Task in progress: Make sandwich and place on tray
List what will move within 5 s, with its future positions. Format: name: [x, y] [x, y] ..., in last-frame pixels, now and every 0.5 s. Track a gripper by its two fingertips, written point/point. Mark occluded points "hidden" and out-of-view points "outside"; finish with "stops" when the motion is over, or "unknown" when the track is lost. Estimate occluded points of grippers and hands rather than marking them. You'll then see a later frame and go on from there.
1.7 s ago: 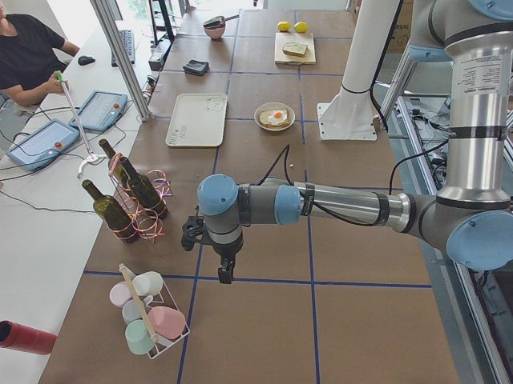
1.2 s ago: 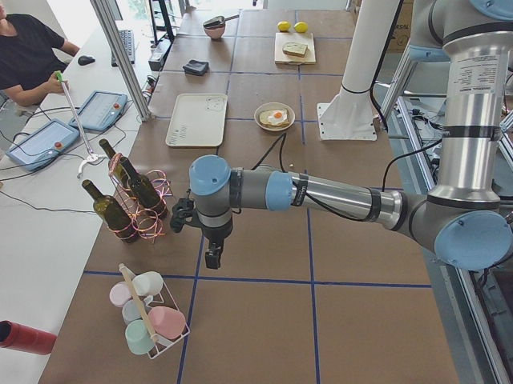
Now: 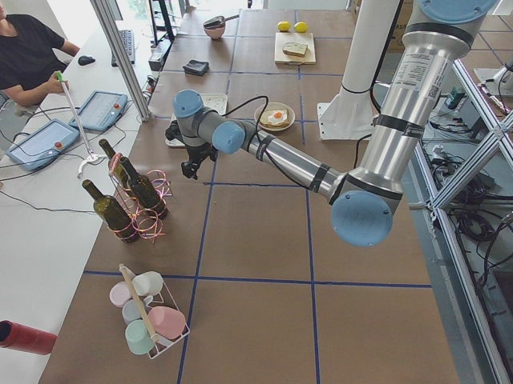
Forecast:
plain bread slice: [295, 49] [295, 49] [295, 49] [295, 49] [295, 49] [295, 49] [295, 49] [296, 49] [292, 47] [285, 45] [277, 57]
left gripper: [187, 177]/[195, 178] [202, 161]/[209, 162] [217, 145]/[223, 145] [231, 130]/[235, 130] [233, 130]/[237, 130] [235, 129]/[239, 129] [235, 129]/[239, 129] [235, 129]/[239, 129] [236, 130]/[240, 130] [238, 131]/[242, 131] [242, 132]/[246, 132]
right gripper: outside outside outside [286, 38]/[287, 36] [291, 42]/[292, 40] [295, 46]/[296, 43] [296, 46]/[296, 43] [296, 46]/[297, 43] [293, 45]/[294, 42] [285, 41]/[286, 39] [277, 54]/[277, 51]

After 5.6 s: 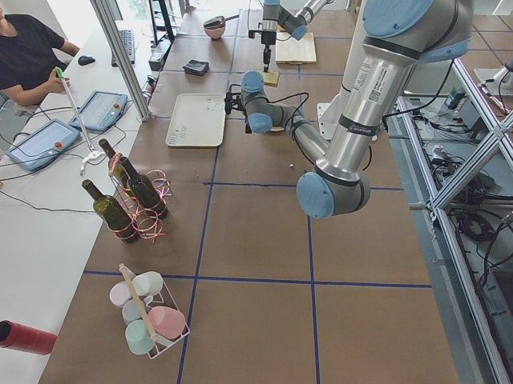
plain bread slice: [268, 78] [275, 96] hidden hidden hidden hidden hidden hidden hidden hidden hidden
round cream plate: [274, 117] [274, 117] hidden hidden hidden hidden [274, 117] [274, 117] [270, 116] [252, 110] [233, 104]
left gripper: [247, 133]/[251, 133] [247, 133]/[251, 133] [250, 133]/[254, 133] [256, 133]/[260, 133] [261, 132]/[265, 132] [267, 131]/[271, 131] [272, 130]/[276, 130] [272, 129]/[275, 130] [269, 127]/[271, 128] [253, 121]/[255, 122] [237, 115]/[240, 116]
right gripper: [265, 74]/[266, 71] [273, 92]/[273, 90] [271, 96]/[273, 93] [263, 87]/[266, 85] [255, 78]/[258, 76] [248, 68]/[251, 66] [243, 60]/[244, 57] [242, 57]/[244, 54] [242, 53]/[243, 49] [241, 41]/[243, 38] [240, 30]/[242, 27]

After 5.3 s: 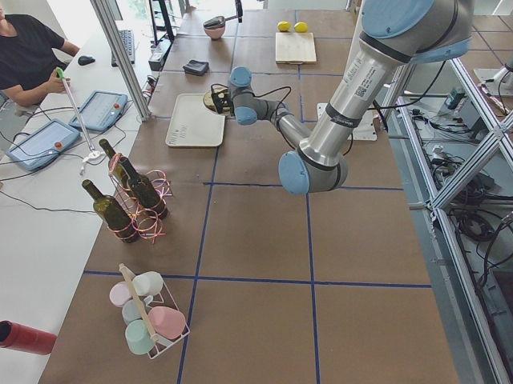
plain bread slice: [218, 99] [208, 106] [197, 112] stops
round cream plate: [221, 101] [211, 107] [200, 114] stops
left gripper: [227, 111]/[229, 112] [219, 116]/[222, 117] [212, 122]/[214, 122] [213, 129]/[216, 130] [219, 137]/[223, 138] [208, 157]/[213, 159] [197, 177]/[202, 179] [188, 198]/[193, 201] [191, 231]/[196, 233] [193, 263]/[200, 265] [196, 288]/[204, 290]
right gripper: [240, 22]/[241, 20] [239, 20]/[241, 17] [238, 17]/[240, 14] [238, 16]/[240, 14] [238, 16]/[240, 14] outside outside outside outside outside [248, 6]/[249, 4]

